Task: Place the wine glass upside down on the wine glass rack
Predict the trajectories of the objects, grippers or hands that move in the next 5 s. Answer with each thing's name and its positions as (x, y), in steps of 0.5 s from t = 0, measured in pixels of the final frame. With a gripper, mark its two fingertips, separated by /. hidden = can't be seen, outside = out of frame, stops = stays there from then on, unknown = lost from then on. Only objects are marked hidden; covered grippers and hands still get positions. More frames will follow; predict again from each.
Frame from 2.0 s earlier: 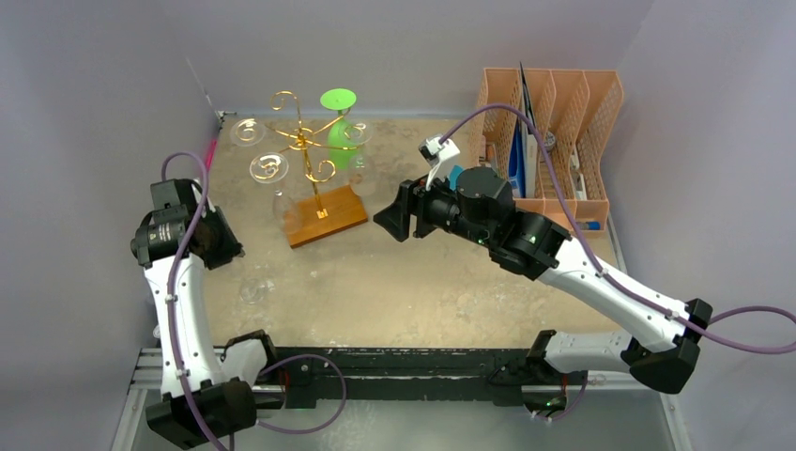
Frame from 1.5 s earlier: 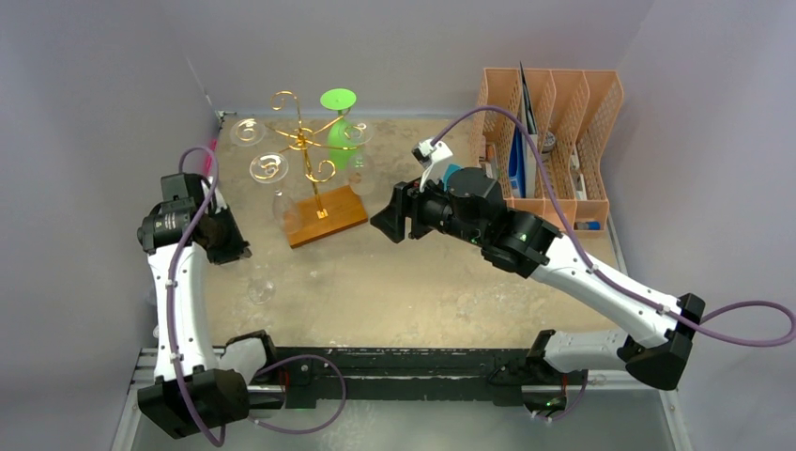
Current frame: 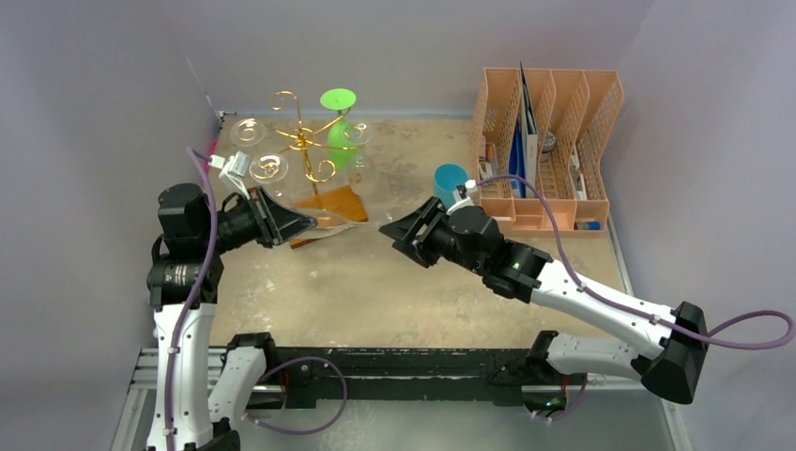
clear champagne flute: (336, 223) (343, 212) (347, 205) (347, 202) (349, 202) (386, 217) (414, 232) (396, 238) (382, 238) (364, 214) (348, 201)
robot's left gripper: (315, 220)/(316, 220) (315, 199)/(316, 199) (318, 210)/(318, 210) (318, 212)/(318, 212) (315, 220)/(320, 220) (297, 229)/(311, 233) (296, 203)/(311, 209) (315, 206)/(322, 209) (317, 202)/(323, 203) (296, 183)/(311, 189) (263, 173)/(287, 176)
robot's right gripper: (382, 229)/(394, 243) (369, 203)/(375, 222) (362, 194)/(365, 210) (359, 191)/(360, 195) (365, 190)/(365, 191) (419, 195)/(420, 195) (408, 217)/(409, 216) (384, 236)/(384, 235) (373, 230)/(373, 229) (357, 199)/(358, 198) (341, 184)/(341, 184)

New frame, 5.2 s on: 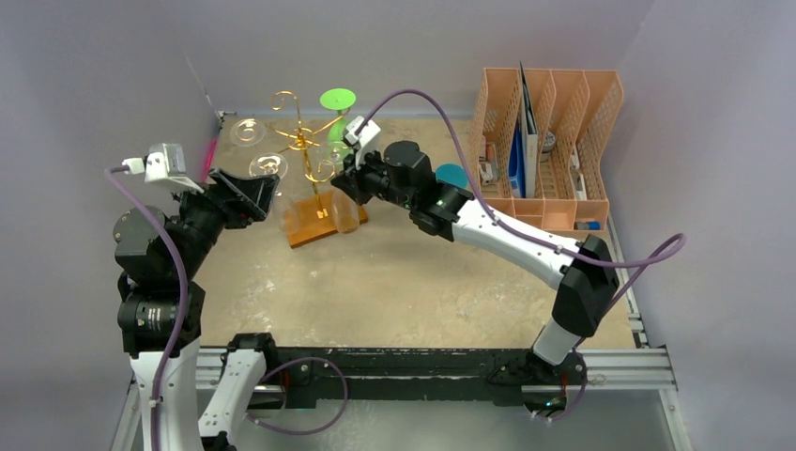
clear champagne flute: (342, 198) (335, 199) (331, 202) (329, 206) (327, 210) (326, 214) (328, 218) (331, 218) (333, 212) (333, 213) (328, 215)
green plastic wine glass: (341, 131) (343, 133) (348, 138) stops
robot's left gripper: (249, 179)/(275, 175) (240, 185)/(267, 177) (243, 185)/(270, 178) (256, 175)/(282, 172) (266, 169)/(291, 166) (268, 169)/(293, 166) (267, 169)/(292, 167) (266, 172)/(291, 169) stops
robot's right gripper: (333, 179)/(334, 179) (326, 181)/(326, 180) (322, 187)/(322, 186) (319, 189)/(320, 189) (316, 196)/(316, 195) (313, 202)/(313, 202) (316, 206)/(316, 205) (319, 207)/(319, 206) (323, 197)/(323, 197) (324, 199)/(326, 195) (329, 211)/(337, 194)

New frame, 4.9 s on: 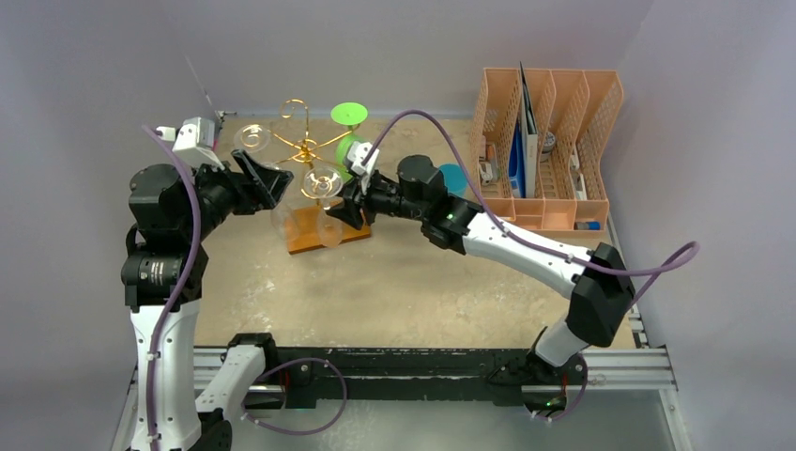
blue plastic wine glass: (448, 192) (448, 192) (448, 192) (448, 192) (443, 195) (456, 186) (467, 158) (455, 135) (431, 122) (410, 115) (403, 118)
robot's left gripper: (264, 176)/(290, 173) (267, 179)/(294, 182) (263, 194)/(292, 202) (265, 192)/(294, 201) (268, 189)/(295, 196) (288, 175)/(308, 184) (305, 153)/(315, 160) (304, 130)/(307, 131) (337, 119)/(335, 106) (372, 116)/(369, 100) (384, 104)/(381, 91)
robot's right gripper: (326, 210)/(333, 194) (364, 231)/(374, 211) (427, 196)/(449, 193) (458, 180)/(476, 183) (462, 186)/(464, 186) (477, 184)/(477, 184) (503, 161)/(503, 161) (490, 135)/(490, 135) (469, 113)/(469, 113) (458, 106)/(458, 106) (446, 110)/(446, 110)

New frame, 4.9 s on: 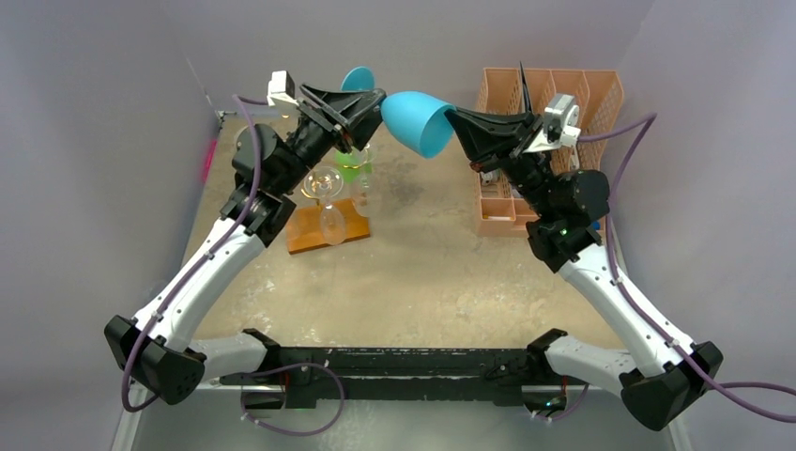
blue plastic wine glass: (404, 118) (394, 119) (384, 124) (376, 143) (378, 185) (376, 213) (382, 212) (400, 206) (407, 207) (407, 208) (406, 171)
robot's left gripper: (385, 106)/(382, 91) (373, 92)/(373, 91) (365, 93)/(366, 92) (361, 106)/(363, 108) (382, 171)/(383, 174) (385, 200)/(385, 203) (389, 202)/(389, 205) (378, 203)/(384, 224) (386, 200)/(391, 203) (397, 209)/(398, 209) (401, 204)/(401, 204)
robot's right gripper: (448, 109)/(448, 109) (440, 117)/(440, 117) (429, 146)/(449, 121) (430, 182)/(449, 157) (436, 191)/(440, 172) (410, 172)/(412, 175) (395, 182)/(395, 182) (413, 187)/(413, 187) (421, 197)/(421, 197) (417, 198)/(417, 198) (420, 196)/(432, 195)

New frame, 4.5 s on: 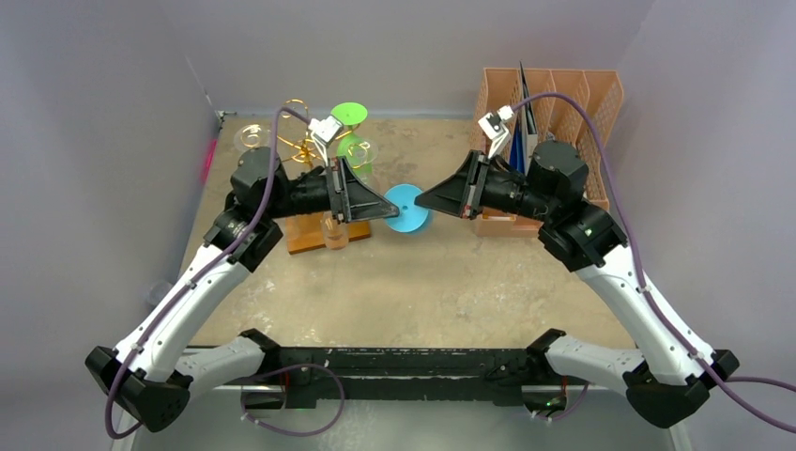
blue plastic wine glass: (407, 208) (406, 169) (405, 130) (297, 42) (272, 75) (264, 98) (269, 111) (276, 121) (282, 127) (288, 123) (294, 119)
robot's left gripper: (397, 209)/(398, 209) (401, 202)/(401, 202) (392, 137)/(392, 137) (293, 44)/(293, 44) (255, 72)/(255, 71) (259, 84)/(259, 83) (263, 95)/(263, 94) (267, 104)/(267, 103) (273, 108)/(273, 107) (285, 109)/(285, 108) (291, 102)/(291, 101)
robot's right gripper: (417, 198)/(417, 198) (421, 196)/(434, 194) (458, 204)/(474, 188) (449, 206)/(465, 189) stops

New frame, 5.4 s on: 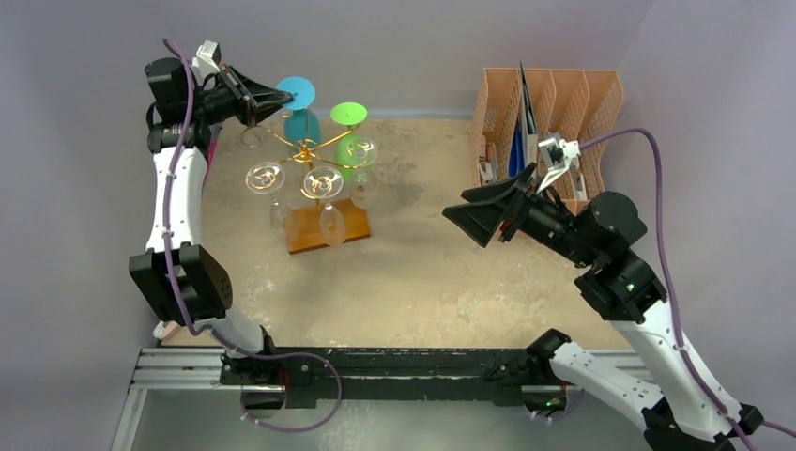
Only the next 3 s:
blue plastic wine glass: (300, 116) (293, 115) (291, 126) (291, 135) stops
robot's left gripper: (290, 96)/(290, 95) (283, 92)/(283, 92) (270, 93)/(270, 92) (266, 101)/(267, 98) (224, 101)/(232, 88) (182, 159)/(215, 141) (193, 210)/(232, 196)
robot's right gripper: (446, 207)/(462, 191) (451, 208)/(467, 191) (450, 209)/(467, 192) (451, 208)/(467, 191) (453, 205)/(473, 190) (479, 192)/(517, 190) (555, 192)/(600, 201)

